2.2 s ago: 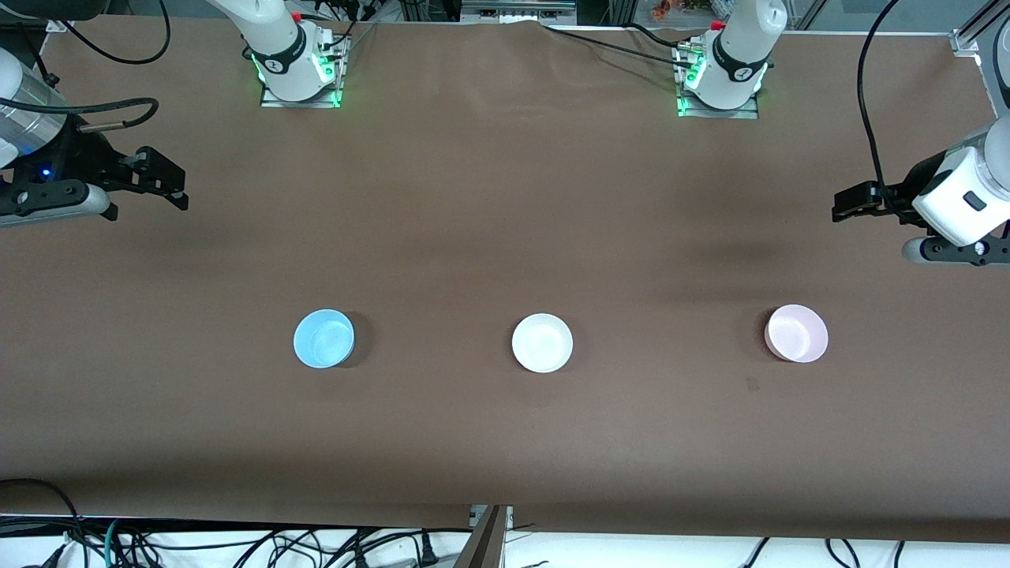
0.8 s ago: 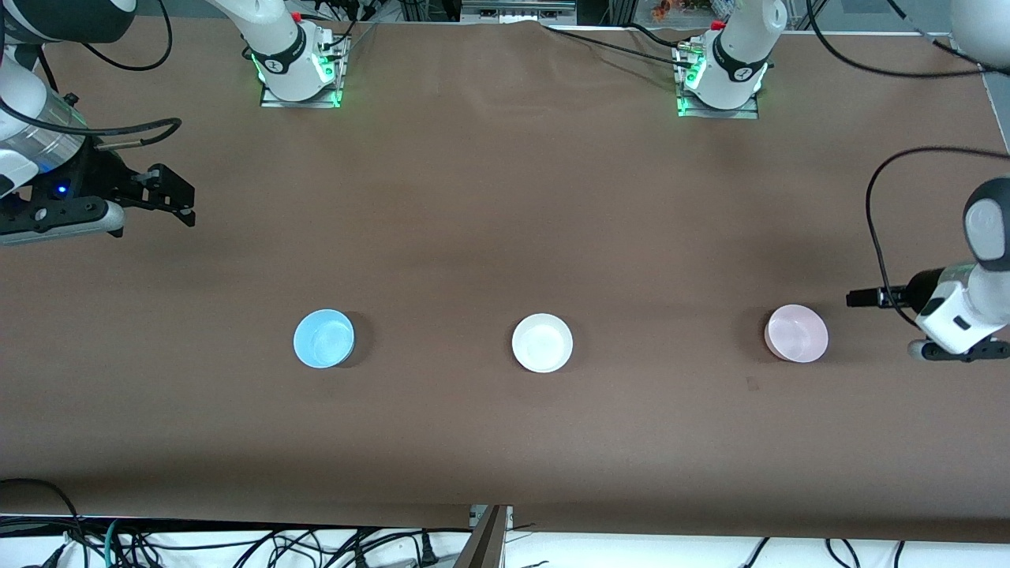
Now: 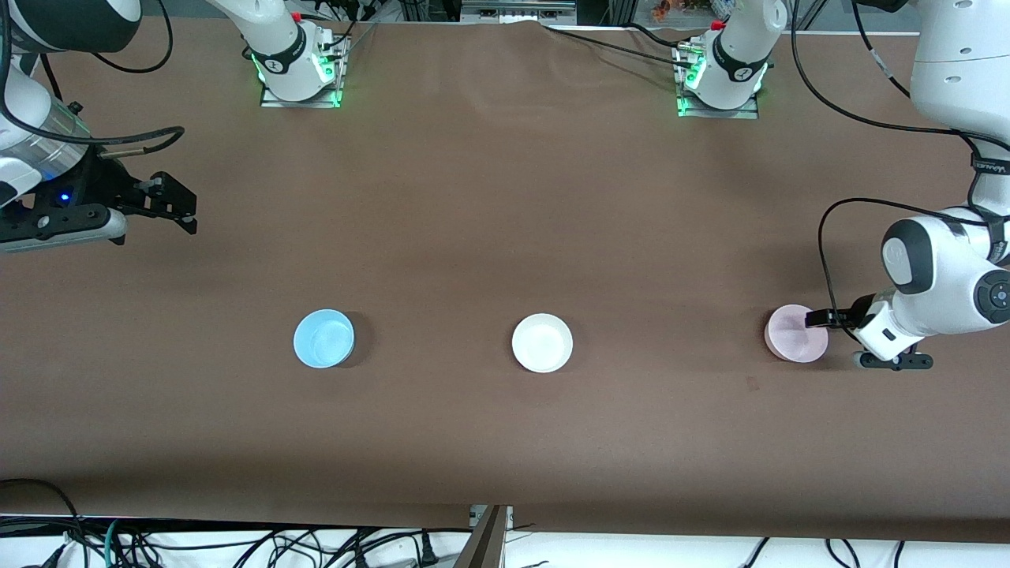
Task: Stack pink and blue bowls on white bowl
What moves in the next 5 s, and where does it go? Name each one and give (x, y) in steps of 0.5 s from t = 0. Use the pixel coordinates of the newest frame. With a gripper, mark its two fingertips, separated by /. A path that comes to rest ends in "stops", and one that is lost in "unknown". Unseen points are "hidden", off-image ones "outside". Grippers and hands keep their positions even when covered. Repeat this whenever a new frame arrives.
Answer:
pink bowl: (795, 333) (795, 333) (795, 331) (775, 329) (692, 333) (574, 326) (544, 332) stops
blue bowl: (324, 338) (324, 338) (324, 338) (324, 338) (324, 338) (324, 338) (322, 338) (323, 335) (349, 334) (373, 332) (386, 328)
robot's left gripper: (807, 324)/(848, 325) (800, 325)/(831, 328) (810, 326)/(822, 328) (815, 333)/(816, 333) (719, 335)/(721, 335) (600, 325)/(601, 325) (566, 331)/(567, 331) stops
robot's right gripper: (126, 240)/(191, 230) (138, 250)/(201, 240) (166, 268)/(225, 259) (175, 280)/(230, 273) (216, 306)/(264, 299) (266, 335)/(307, 330) (282, 333)/(304, 330) (294, 334)/(296, 334) (310, 336)/(312, 336) (361, 323)/(362, 323) (355, 322)/(356, 322)

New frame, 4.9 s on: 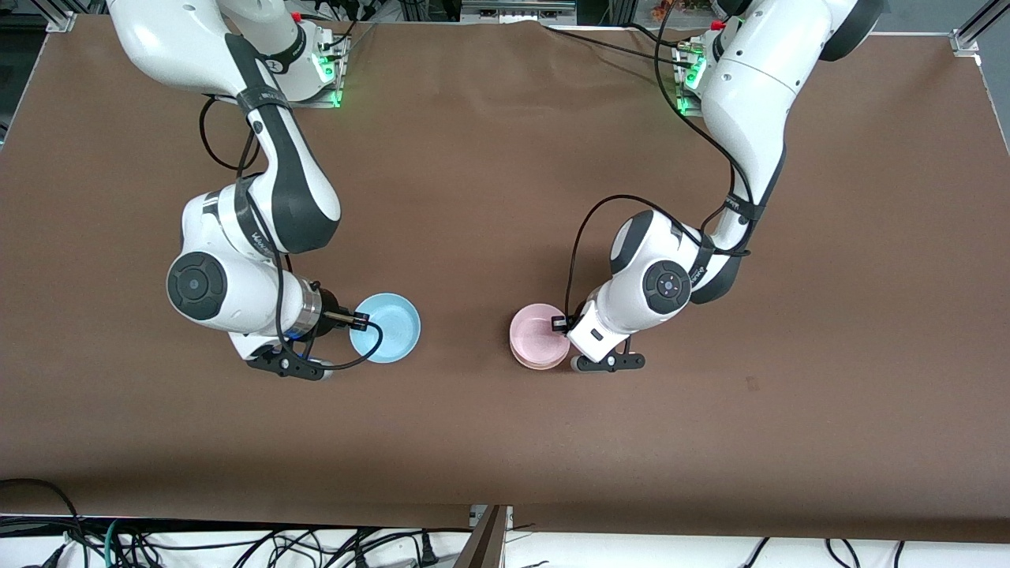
blue bowl: (385, 328) (393, 327) (474, 317) (534, 312) (543, 325) (542, 337) stops
robot's left gripper: (564, 331)/(565, 331) (555, 336)/(578, 335) (641, 325)/(688, 317) (774, 266)/(831, 258) (829, 232)/(890, 235) (828, 233)/(888, 239) (821, 234)/(880, 241) stops
robot's right gripper: (354, 322)/(356, 322) (362, 320)/(363, 321) (448, 308)/(449, 309) (517, 296)/(519, 296) (516, 313)/(517, 313) (518, 323)/(519, 323) (514, 326)/(515, 326) (507, 323)/(522, 330) (455, 323)/(496, 341) (341, 298)/(393, 311) (231, 256)/(288, 259)

